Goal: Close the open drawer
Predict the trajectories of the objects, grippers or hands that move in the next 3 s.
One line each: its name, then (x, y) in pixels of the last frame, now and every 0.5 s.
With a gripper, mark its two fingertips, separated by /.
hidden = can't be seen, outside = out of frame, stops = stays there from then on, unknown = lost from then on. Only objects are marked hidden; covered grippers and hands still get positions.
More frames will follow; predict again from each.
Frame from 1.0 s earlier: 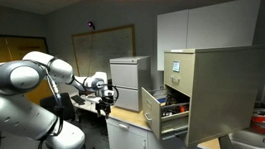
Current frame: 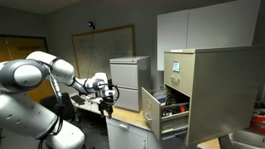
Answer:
beige filing cabinet drawer: (167, 112) (167, 112) (167, 112) (167, 112) (170, 112) (179, 111) (186, 110)
gripper: (110, 118)/(103, 116) (121, 114)/(117, 115) (129, 106)/(129, 106) (139, 95)/(139, 95) (148, 102)/(148, 102) (158, 102)/(158, 102) (166, 97)/(166, 98)

